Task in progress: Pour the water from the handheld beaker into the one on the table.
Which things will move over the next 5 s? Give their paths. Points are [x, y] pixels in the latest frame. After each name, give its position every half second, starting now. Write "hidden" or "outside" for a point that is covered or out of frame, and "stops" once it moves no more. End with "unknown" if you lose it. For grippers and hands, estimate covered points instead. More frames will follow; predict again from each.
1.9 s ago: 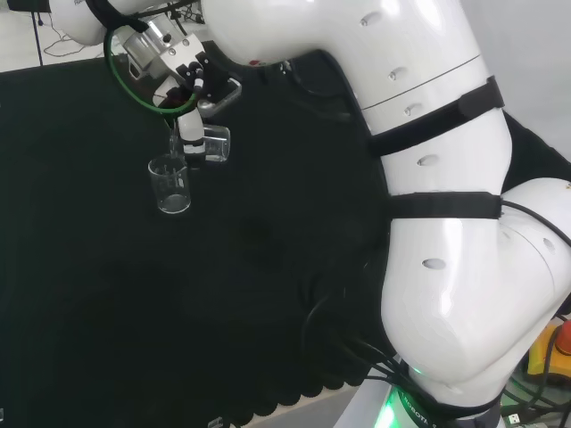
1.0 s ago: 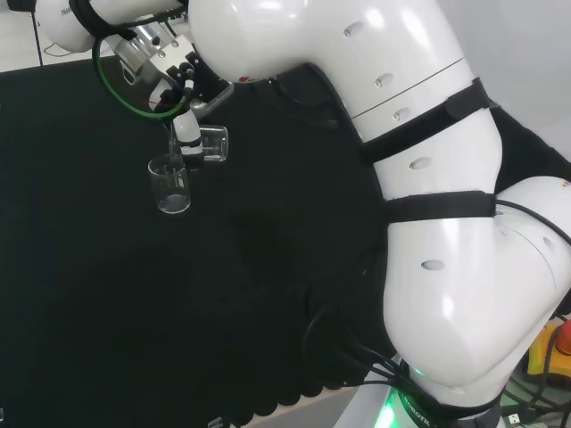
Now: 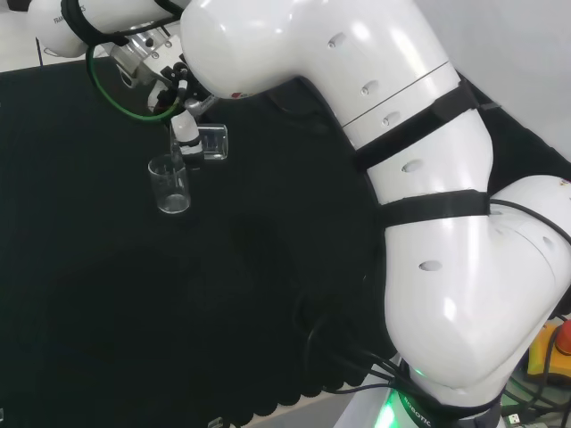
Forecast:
clear glass beaker: [198, 143] [198, 143] [196, 142] [195, 142] [195, 140] [193, 138] [192, 137] stops
robot's hand: [194, 158] [193, 158] [192, 159] [192, 158] [192, 155] [190, 153] [189, 152] stops

